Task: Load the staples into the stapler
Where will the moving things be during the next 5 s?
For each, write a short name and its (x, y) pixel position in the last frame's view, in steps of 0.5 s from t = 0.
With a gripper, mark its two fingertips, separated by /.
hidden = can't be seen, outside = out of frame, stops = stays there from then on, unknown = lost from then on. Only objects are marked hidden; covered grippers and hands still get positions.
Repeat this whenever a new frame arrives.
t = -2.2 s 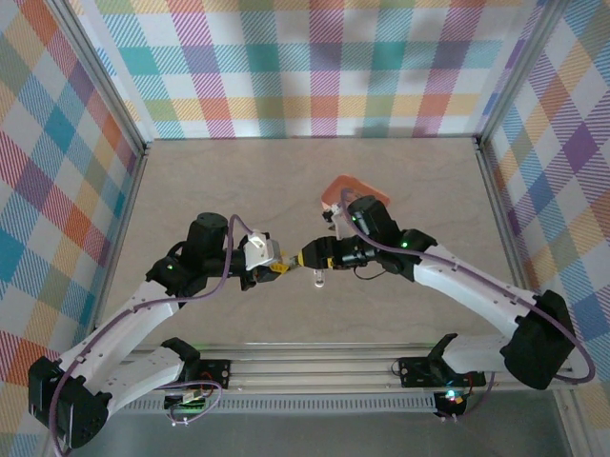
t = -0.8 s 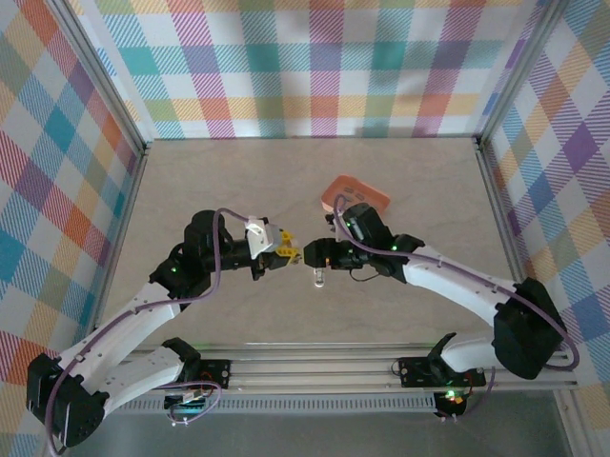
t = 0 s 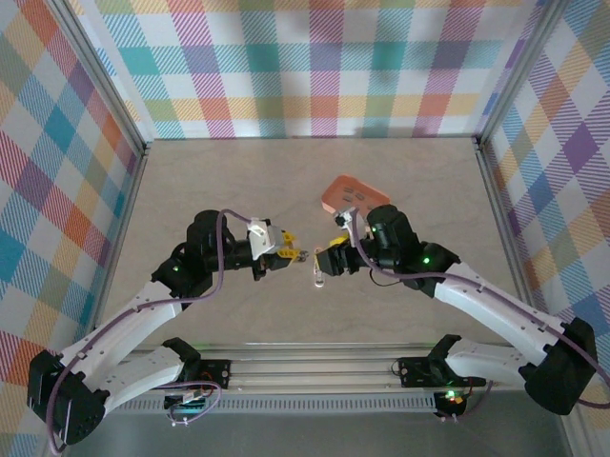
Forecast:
beige mini stapler: (298, 255) (302, 264) (302, 262) (303, 261) (304, 261) (318, 256) hidden (343, 267) stops
robot's left gripper: (297, 244)/(299, 251) (302, 256)/(303, 263) (304, 258)/(304, 266) (305, 258)/(305, 265) (305, 259)/(305, 266) (287, 229)/(300, 256) (259, 229)/(290, 237) (250, 236)/(282, 236) stops
robot's right gripper: (315, 256)/(330, 246) (312, 273)/(313, 250) (303, 275)/(302, 252) (300, 277)/(299, 258) (299, 272)/(299, 265) (315, 268)/(318, 262) (343, 264)/(349, 263) (340, 261)/(347, 261) (336, 261)/(343, 262) (335, 265)/(345, 266) (335, 244)/(352, 246)

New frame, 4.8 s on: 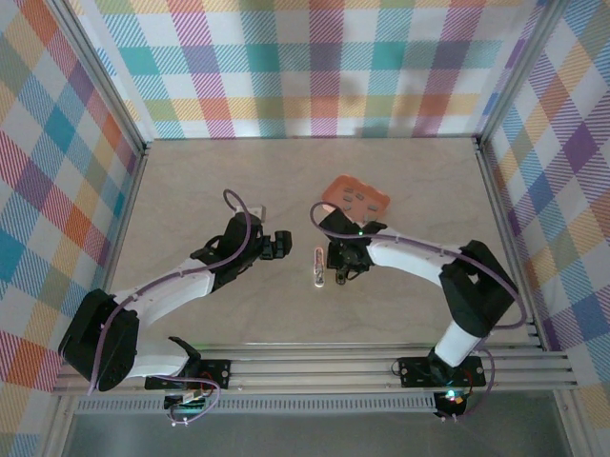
orange staple tray: (356, 202) (356, 202) (356, 202) (356, 202) (364, 215) (373, 228) (378, 236) (378, 236) (387, 239) (390, 249) (390, 255)
robot's right gripper: (334, 261)/(349, 262) (358, 209)/(376, 214) (371, 208)/(386, 214) (376, 218)/(390, 224) (390, 248)/(405, 253) (378, 240)/(395, 242) (362, 251)/(378, 250) (365, 254)/(376, 253) (370, 258)/(375, 258) (369, 265)/(372, 266) (366, 265)/(374, 266)

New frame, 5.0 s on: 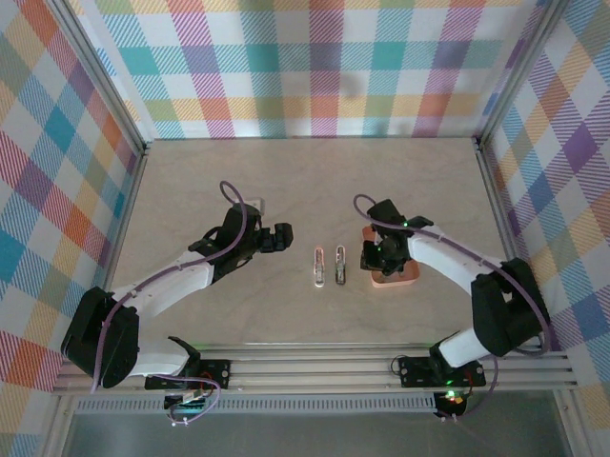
robot's left gripper: (254, 232)/(285, 230) (251, 238)/(282, 236) (250, 240)/(281, 237) (252, 239)/(283, 235) (252, 239)/(283, 235) (252, 239)/(283, 235) (249, 237)/(281, 233) (256, 225)/(288, 227) (252, 240)/(283, 242) (251, 252)/(280, 253) (256, 258)/(284, 259)
robot's right gripper: (366, 266)/(373, 267) (381, 241)/(391, 242) (384, 233)/(393, 233) (385, 240)/(392, 240) (384, 243)/(391, 243) (384, 244)/(390, 243) (384, 244)/(388, 244) (381, 233)/(385, 233) (376, 241)/(381, 241) (361, 250)/(365, 250) (345, 270)/(350, 269)

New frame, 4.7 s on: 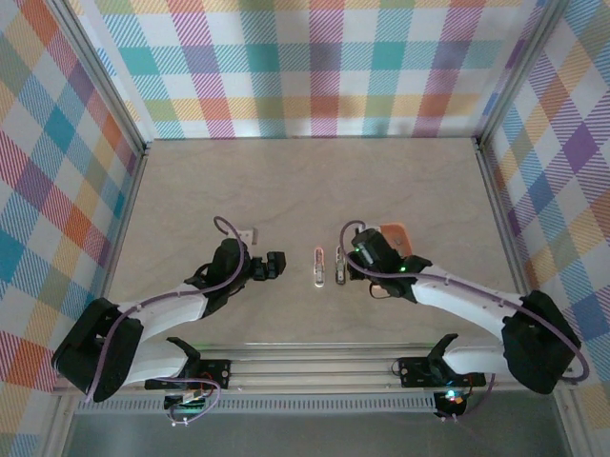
robot's left gripper: (251, 254)/(280, 255) (260, 263)/(287, 265) stops
robot's right gripper: (352, 259)/(356, 258) (344, 272)/(349, 271) (340, 267)/(344, 266) (339, 268)/(344, 268) (337, 265)/(341, 264) (338, 268)/(343, 268) stops

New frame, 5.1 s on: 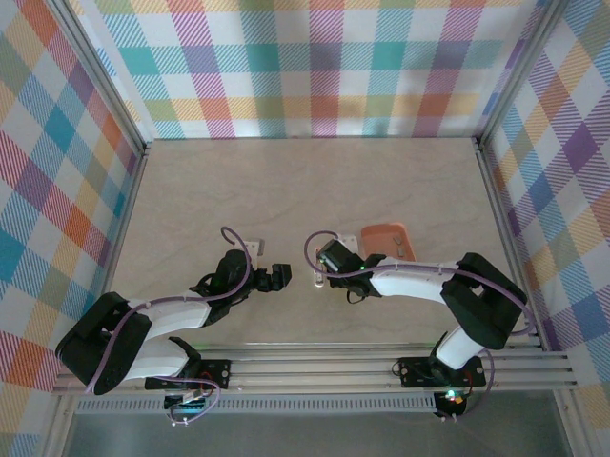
robot's left gripper: (260, 264)/(288, 267) (260, 264)/(288, 268) (261, 265)/(288, 268) (261, 264)/(288, 267) (260, 264)/(288, 268) (260, 264)/(288, 267) (260, 264)/(288, 267) (261, 262)/(289, 265) (261, 262)/(289, 266) (263, 262)/(291, 266) (269, 256)/(297, 260)
robot's right gripper: (337, 270)/(343, 269) (337, 265)/(345, 265) (343, 266)/(351, 267) (341, 268)/(348, 270) (342, 269)/(348, 270) (341, 270)/(347, 272) (340, 271)/(346, 272) (340, 271)/(346, 272) (341, 272)/(347, 273) (353, 257)/(361, 259) (370, 255)/(379, 257)

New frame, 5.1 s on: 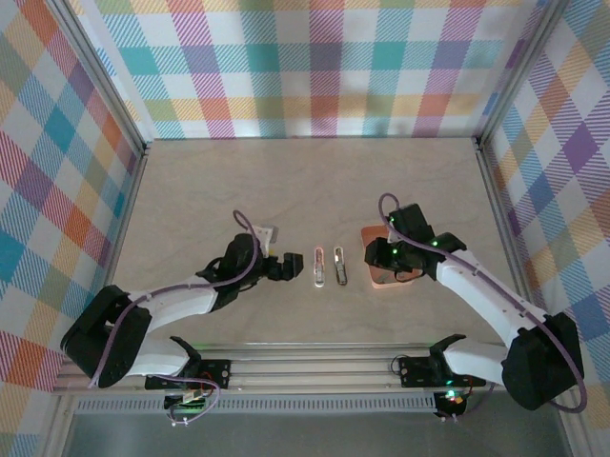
robot's left gripper: (274, 253)/(300, 258) (307, 229)/(330, 234) (324, 234)/(344, 238) (338, 236)/(355, 242) (343, 239)/(357, 245) (340, 244)/(354, 249) (343, 248)/(352, 251) (347, 252)/(352, 254) (344, 262)/(347, 263) (342, 261)/(347, 263) (334, 251)/(341, 253)
robot's right gripper: (368, 256)/(377, 258) (351, 270)/(360, 273) (346, 282)/(358, 286) (359, 277)/(371, 282) (359, 272)/(368, 276) (345, 284)/(355, 287) (343, 285)/(350, 288) (344, 285)/(351, 288) (345, 285)/(351, 288) (347, 286)/(356, 289) (346, 274)/(357, 278)

